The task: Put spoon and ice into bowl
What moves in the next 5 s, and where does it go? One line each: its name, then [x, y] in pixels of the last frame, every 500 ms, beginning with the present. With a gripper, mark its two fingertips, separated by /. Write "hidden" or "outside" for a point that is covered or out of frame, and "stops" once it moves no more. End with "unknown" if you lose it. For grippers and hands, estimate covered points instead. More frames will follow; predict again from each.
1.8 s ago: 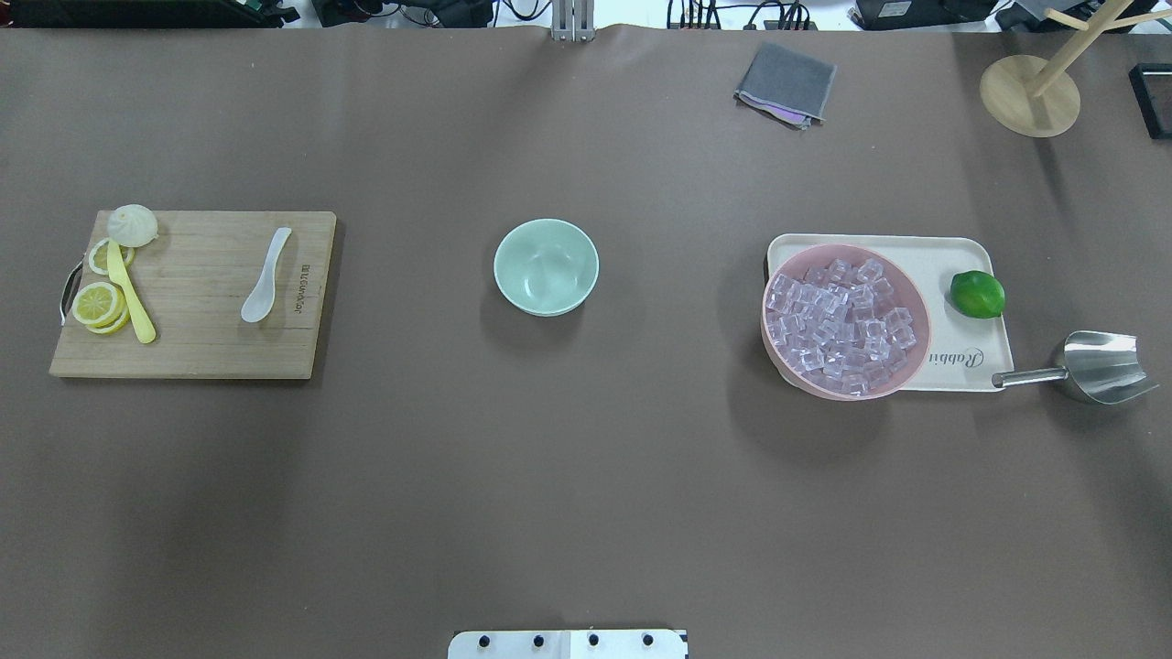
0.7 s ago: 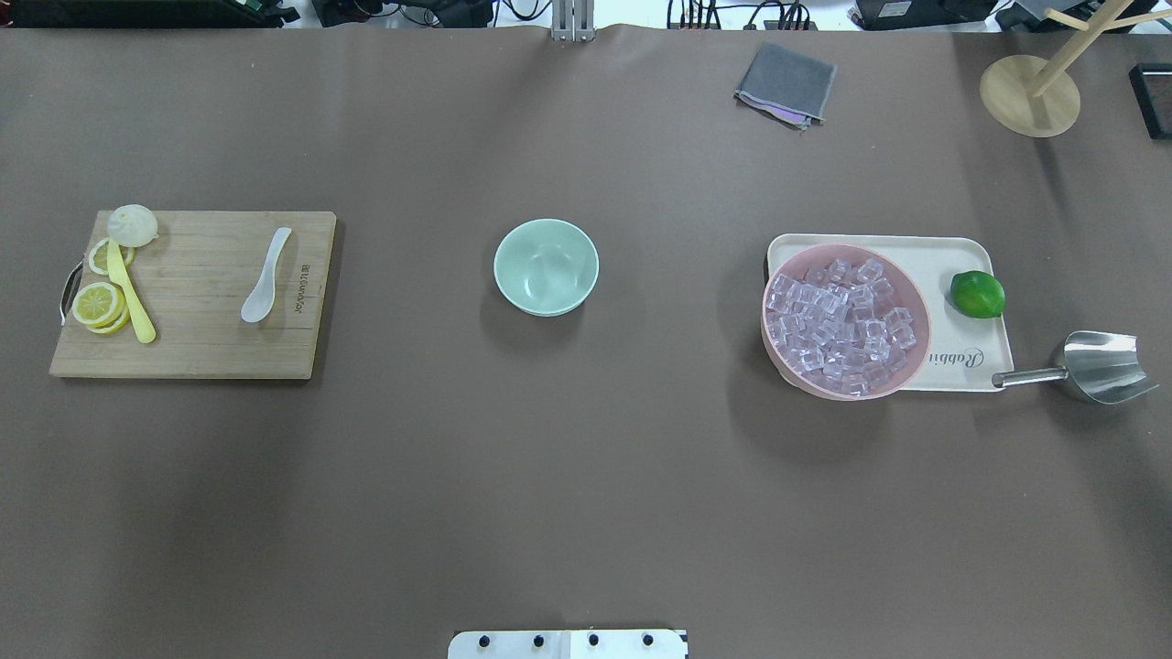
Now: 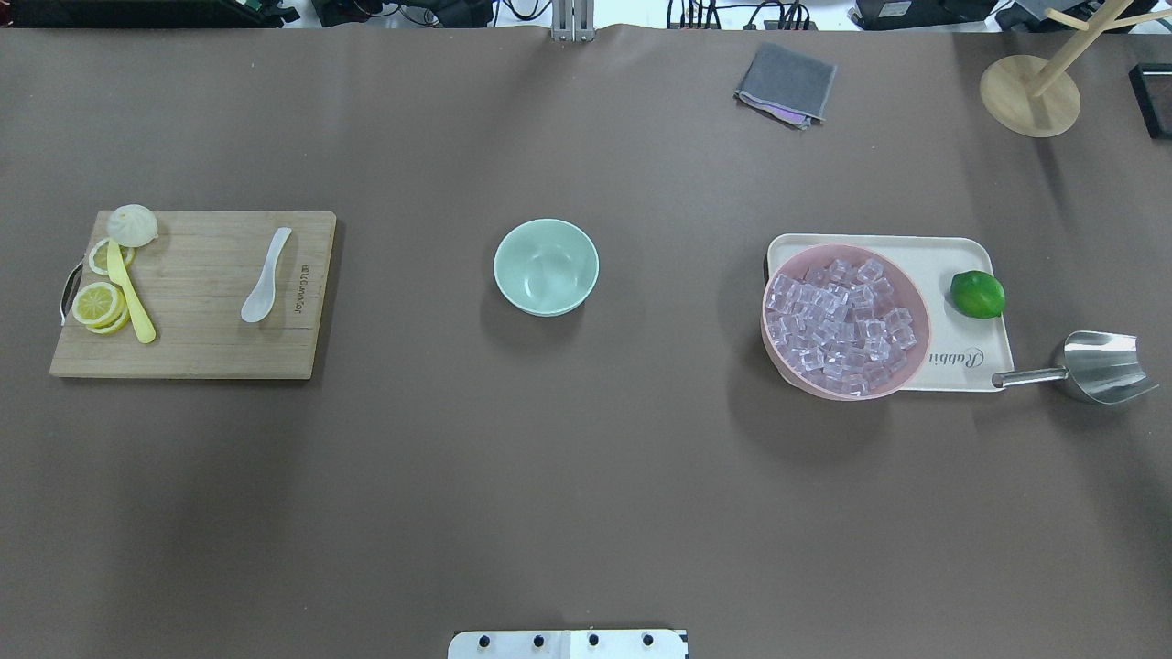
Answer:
robot's left gripper: outside outside outside outside/[5, 194] [60, 190]/[129, 204] [210, 236]/[276, 246] [241, 250]/[303, 261] [247, 251]/[305, 261] [250, 254]/[298, 263] [261, 257]/[291, 262] [273, 259]/[283, 261]
robot's right gripper: outside outside outside outside [1124, 209]/outside [1024, 211]/[1092, 201] [930, 220]/[998, 212] [881, 223]/[950, 217] [868, 217]/[938, 211] [865, 215]/[934, 210] [859, 211]/[928, 206]

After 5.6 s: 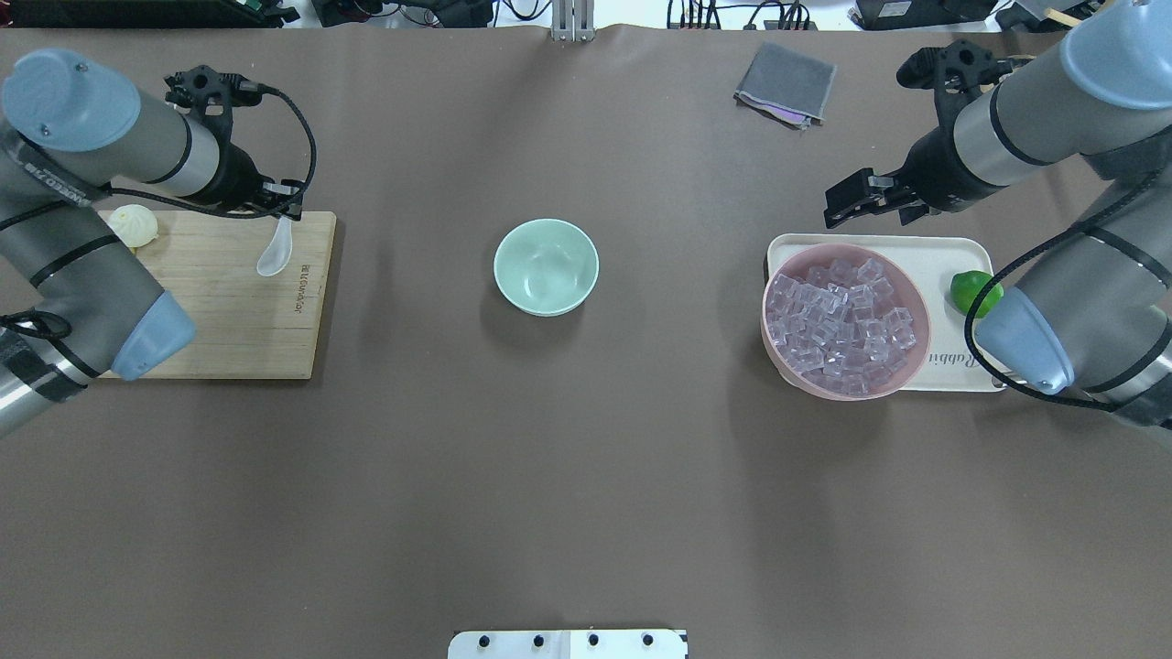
white ceramic spoon: [278, 240] [366, 214] [443, 223] [494, 243] [514, 245] [518, 247] [521, 247] [524, 247] [529, 251] [539, 256] [548, 254]
clear ice cube: [809, 306] [809, 306] [809, 306] [809, 306] [809, 306] [809, 306] [809, 306] [810, 305] [821, 272] [805, 250] [762, 225]
robot's left gripper: [289, 213]/[300, 214] [367, 171]/[378, 169] [441, 195]/[452, 191] [497, 215]/[508, 211] [507, 215]/[519, 211] [508, 216]/[520, 213] [511, 216]/[522, 213] [518, 216]/[529, 213] [524, 222]/[535, 219] [536, 225]/[547, 222] [512, 205]/[557, 196]
robot's right gripper: [832, 220]/[902, 216] [806, 254]/[873, 248] [804, 279]/[863, 271] [817, 294]/[872, 286] [812, 306]/[861, 299] [808, 311]/[848, 305] [821, 303]/[842, 300] [826, 291]/[843, 289] [826, 267]/[844, 265] [808, 247]/[825, 246] [777, 228]/[795, 227]

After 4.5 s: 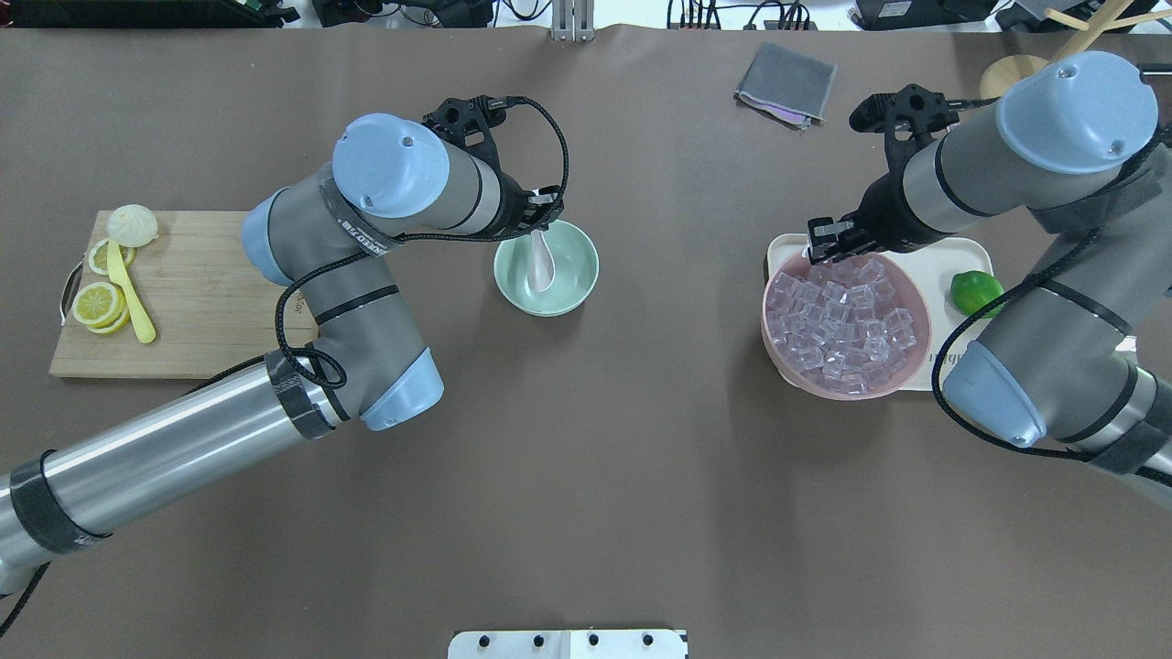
clear ice cube: [808, 253] [767, 225] [694, 224] [586, 224] hidden [553, 276] stops
robot's left gripper: [536, 225]/[547, 222] [517, 209]/[558, 201] [384, 152]/[446, 143] [226, 132]/[288, 133] [197, 137]/[260, 139] [193, 131]/[255, 132] [154, 116]/[218, 115] [7, 105]/[77, 115] outside/[2, 161] outside outside
robot's right gripper: [809, 248]/[827, 247] [780, 228]/[799, 228] [695, 229]/[713, 229] [597, 219]/[615, 221] [562, 241]/[586, 245] [543, 233]/[604, 243] [728, 187]/[805, 188] [969, 213]/[1043, 202] outside outside outside

